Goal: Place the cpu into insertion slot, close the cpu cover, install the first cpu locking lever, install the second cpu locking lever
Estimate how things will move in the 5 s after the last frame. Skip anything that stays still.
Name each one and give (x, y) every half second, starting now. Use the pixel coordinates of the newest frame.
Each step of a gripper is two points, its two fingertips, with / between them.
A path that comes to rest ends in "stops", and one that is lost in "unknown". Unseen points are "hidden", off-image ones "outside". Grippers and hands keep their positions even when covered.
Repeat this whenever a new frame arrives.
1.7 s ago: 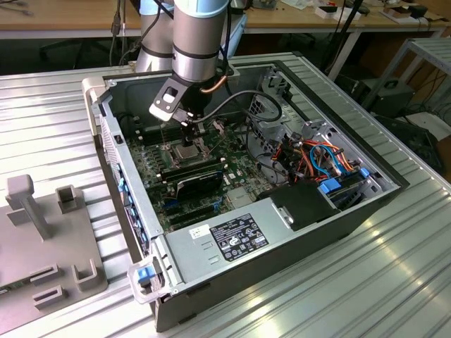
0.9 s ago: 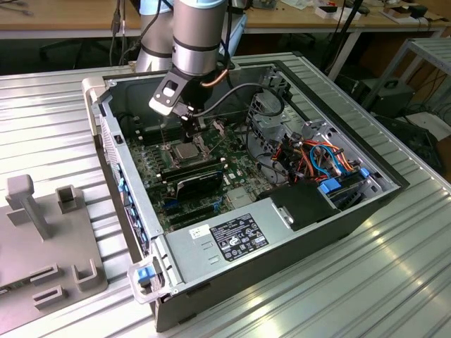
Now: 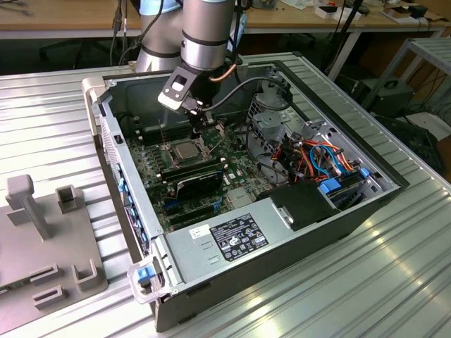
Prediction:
gripper: (196, 140)/(196, 140) (198, 138)/(198, 138) (199, 134)/(199, 133) (202, 132)/(202, 132) (208, 130)/(208, 130) (213, 129)/(212, 128) (217, 127)/(216, 127) (222, 125)/(222, 125) (227, 124)/(227, 124) (227, 127)/(227, 127) (226, 128)/(226, 128)

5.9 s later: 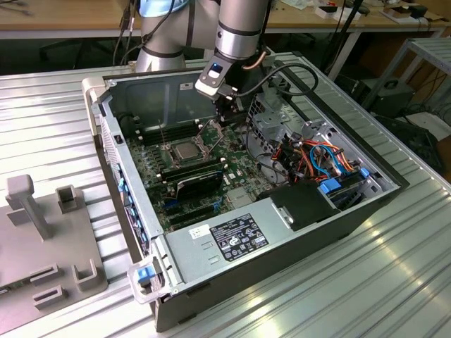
metal cpu cover: (209, 136) (209, 136) (208, 135) (206, 135) (202, 137) (197, 140) (192, 144) (187, 148) stops
gripper: (221, 129)/(221, 129) (219, 130)/(219, 130) (217, 131)/(217, 130) (215, 131)/(215, 131) (212, 133)/(212, 132) (209, 134)/(208, 133) (206, 135)/(205, 134) (202, 135)/(202, 135) (198, 137)/(198, 136) (195, 137)/(194, 137) (192, 139)/(192, 139)

